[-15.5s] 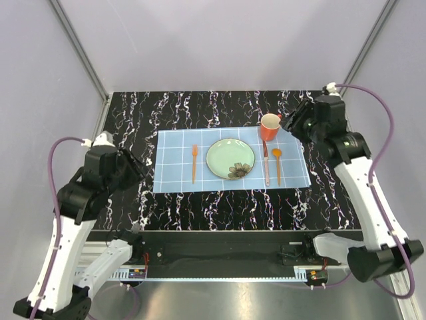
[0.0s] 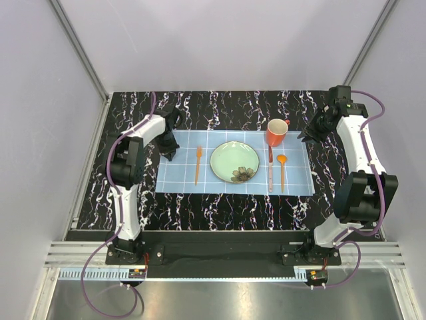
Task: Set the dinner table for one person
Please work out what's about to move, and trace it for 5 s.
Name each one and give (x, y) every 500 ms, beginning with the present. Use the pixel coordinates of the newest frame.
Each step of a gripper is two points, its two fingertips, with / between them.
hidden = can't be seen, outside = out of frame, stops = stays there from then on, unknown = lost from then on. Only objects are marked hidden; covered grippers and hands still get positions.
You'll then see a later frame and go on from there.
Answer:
robot's left gripper: (169, 160)/(169, 160) (169, 160)/(169, 160) (165, 162)/(165, 162) (163, 163)/(163, 163) (162, 164)/(162, 164) (161, 166)/(161, 166) (160, 167)/(160, 167) (159, 168)/(159, 168) (162, 150)/(165, 149) (178, 143)/(182, 142) (181, 145)/(184, 145)

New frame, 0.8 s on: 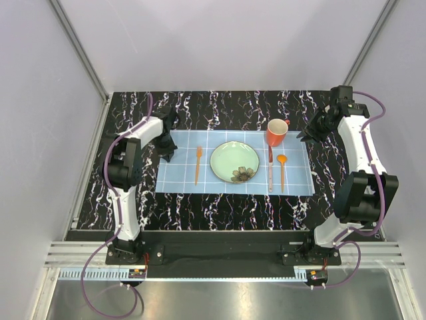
robot's left gripper: (167, 161)/(167, 161) (164, 163)/(164, 163) (163, 163)/(163, 163) (161, 166)/(161, 166) (161, 166)/(161, 166) (159, 168)/(159, 168) (158, 163)/(160, 162) (171, 152)/(174, 151) (181, 140)/(185, 139) (181, 146)/(181, 146) (180, 147)/(180, 147)

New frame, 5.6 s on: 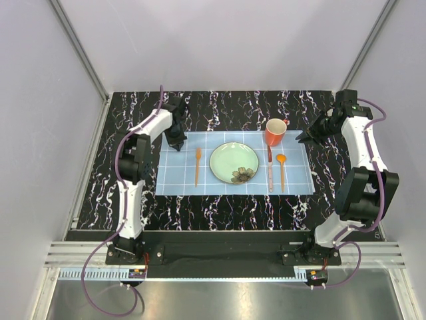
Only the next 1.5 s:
robot's left gripper: (178, 150)/(178, 150) (177, 150)/(177, 150) (171, 156)/(171, 156) (170, 155)/(170, 155)

